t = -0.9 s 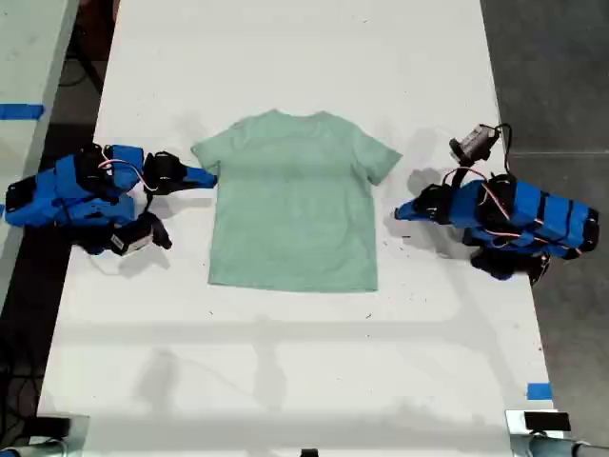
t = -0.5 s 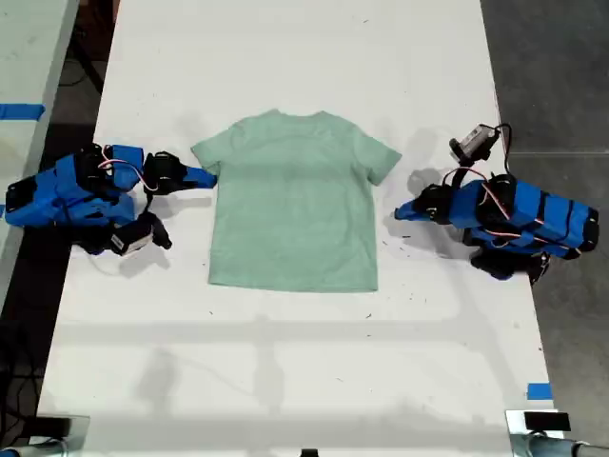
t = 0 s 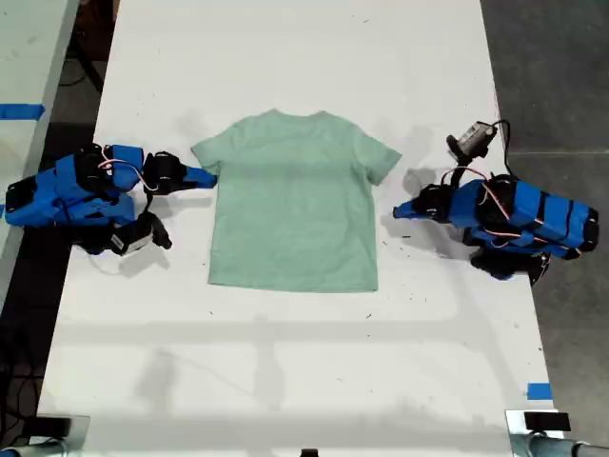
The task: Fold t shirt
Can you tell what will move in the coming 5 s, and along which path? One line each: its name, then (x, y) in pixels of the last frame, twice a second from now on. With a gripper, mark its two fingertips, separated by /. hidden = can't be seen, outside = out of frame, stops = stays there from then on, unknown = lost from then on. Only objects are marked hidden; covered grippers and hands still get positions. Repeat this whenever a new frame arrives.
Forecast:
robot's right gripper: (398, 212)/(400, 213) (387, 159)/(405, 162) (403, 157)/(422, 161) (393, 136)/(394, 136) (336, 155)/(337, 155) (311, 175)/(327, 172) (383, 156)/(386, 157) (402, 216)/(404, 217) stops

